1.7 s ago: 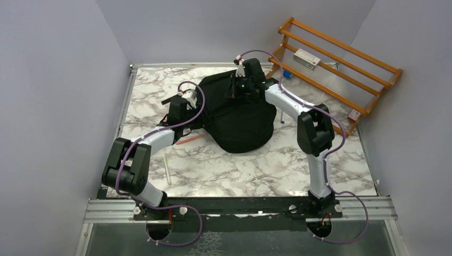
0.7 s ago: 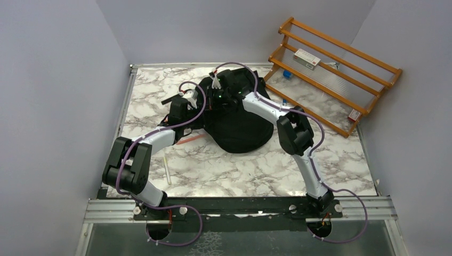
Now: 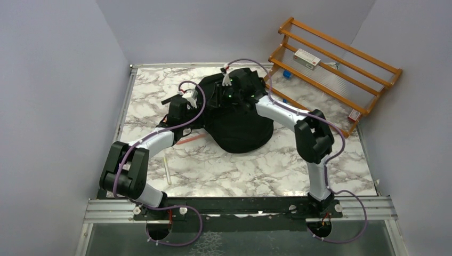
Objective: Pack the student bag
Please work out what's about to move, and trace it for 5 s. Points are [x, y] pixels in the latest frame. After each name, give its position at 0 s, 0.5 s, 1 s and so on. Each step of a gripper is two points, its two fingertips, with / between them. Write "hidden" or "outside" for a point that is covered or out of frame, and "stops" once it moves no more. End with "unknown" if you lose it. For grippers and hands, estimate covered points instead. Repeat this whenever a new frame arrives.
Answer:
robot's left gripper: [206, 120]/[212, 120] [203, 109]/[211, 110] [203, 105]/[210, 105] [208, 93]/[215, 94] [214, 95]/[221, 97] [220, 97]/[227, 100] [221, 100]/[232, 109] [217, 98]/[227, 108] [220, 96]/[223, 99] [224, 97]/[224, 98] [227, 98]/[227, 98]
robot's right gripper: [209, 103]/[213, 103] [228, 100]/[234, 99] [238, 110]/[244, 109] [234, 99]/[238, 99] [230, 103]/[232, 103] [234, 117]/[236, 117] [235, 118]/[237, 118] [235, 118]/[237, 118] [235, 118]/[237, 118] [235, 117]/[237, 118] [248, 103]/[254, 104]

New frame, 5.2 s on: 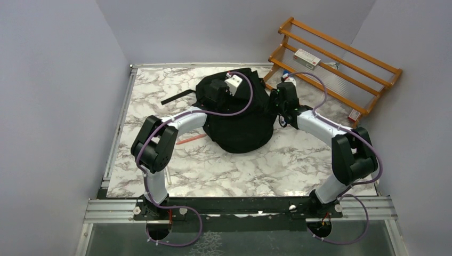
blue and white marker: [283, 112] [283, 112] [282, 111] [271, 108] [259, 104] [249, 104] [239, 105] [234, 103] hidden hidden hidden
robot's right gripper: [266, 105]/[272, 107] [279, 109]/[286, 111] [282, 109]/[285, 110] [286, 104]/[288, 104] [260, 98]/[261, 99] [240, 112]/[241, 113] [237, 104]/[238, 105] [234, 99]/[235, 100] [232, 98]/[233, 100] [229, 91]/[230, 93] [236, 94]/[240, 100]

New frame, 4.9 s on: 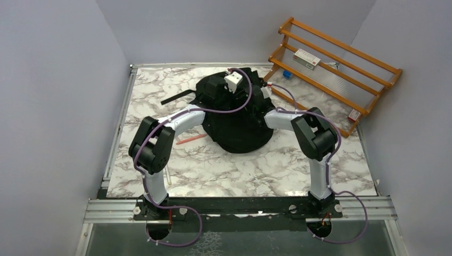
blue and white marker: hidden [244, 103] [242, 103] [242, 103] hidden [233, 100] stops
orange pen: [191, 139] [191, 139] [191, 139] [191, 139] [191, 139] [191, 139] [191, 139] [191, 139] [191, 139] [196, 155] [204, 157]
robot's left gripper: [231, 97]/[231, 97] [232, 98]/[232, 98] [232, 97]/[232, 97] [232, 96]/[232, 96] [228, 93]/[228, 93] stops
robot's right gripper: [233, 92]/[237, 98] [248, 96]/[254, 101] [253, 121]/[260, 119] [226, 148]/[228, 140] [203, 142]/[202, 133] [194, 137]/[192, 128] [194, 141]/[191, 132] [194, 142]/[192, 134] [195, 140]/[194, 139] [199, 152]/[199, 151] [211, 159]/[211, 158]

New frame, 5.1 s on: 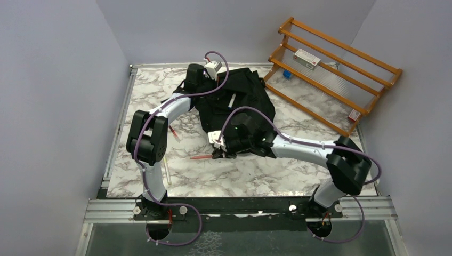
orange pen: [206, 156] [219, 129] [233, 120] [243, 112] [237, 109] [231, 100] stops
robot's right gripper: [212, 157]/[212, 156] [226, 133]/[226, 132] [244, 118]/[244, 118] [246, 114]/[247, 114] [237, 110]/[238, 110] [233, 97]/[233, 97] [233, 93]/[233, 94] [229, 91]/[232, 95] [244, 94]/[247, 97] [225, 128]/[228, 125] [191, 145]/[194, 140]

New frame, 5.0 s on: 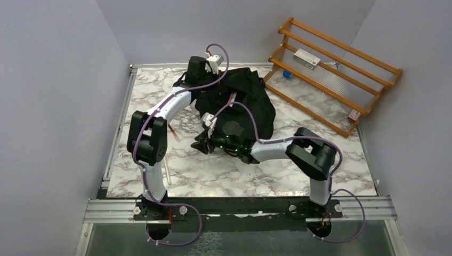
red pen with clear cap: [173, 132] [173, 132] [173, 132] [180, 135] [187, 139] [203, 149] [210, 139] [227, 122] [239, 118] [237, 112] [233, 102]
robot's right gripper: [191, 145]/[193, 140] [176, 135]/[181, 129] [170, 131]/[175, 126] [170, 135]/[174, 130] [182, 137]/[182, 137] [205, 150]/[205, 150] [210, 140]/[210, 140] [229, 120]/[229, 120] [242, 119]/[242, 119] [238, 111]/[238, 111] [233, 98]/[233, 98]

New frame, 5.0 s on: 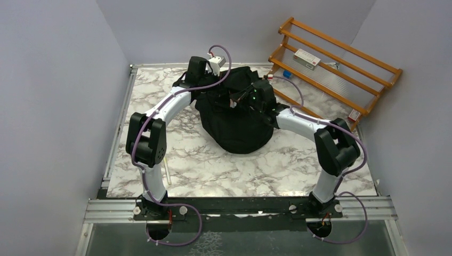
yellow and white pen: [167, 170] [167, 170] [167, 170] [167, 170] [167, 170] [167, 170] [167, 170] [167, 170] [167, 170] [167, 170] [181, 166]
robot's right gripper: [232, 97]/[232, 97] [235, 94]/[235, 94] [230, 89]/[233, 94] [240, 96]/[244, 99] [246, 116]/[251, 117] [212, 147]/[218, 142] [178, 160]/[184, 153] [166, 168]/[173, 158] [164, 168]/[172, 158] [163, 168]/[169, 160] [180, 164]/[181, 163]

